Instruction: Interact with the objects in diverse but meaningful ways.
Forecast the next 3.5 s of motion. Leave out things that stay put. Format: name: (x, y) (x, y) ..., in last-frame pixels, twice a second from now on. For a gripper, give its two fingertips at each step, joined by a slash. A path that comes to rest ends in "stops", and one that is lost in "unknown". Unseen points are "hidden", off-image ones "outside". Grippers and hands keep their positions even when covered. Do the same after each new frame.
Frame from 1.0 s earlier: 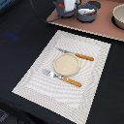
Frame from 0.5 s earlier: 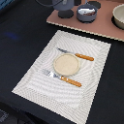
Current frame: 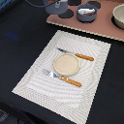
gray pot with red contents: (56, 5) (51, 15) (46, 27) (42, 39) (40, 48) (40, 50) stops
small red food item: (51, 2) (46, 13) hidden hidden hidden hidden hidden hidden
gripper: (58, 3)/(58, 3) (52, 15)/(52, 15) (47, 30)/(47, 30) (42, 42)/(42, 42) (41, 47)/(41, 47) (40, 49)/(40, 49) (40, 54)/(40, 47) (39, 51)/(39, 38)

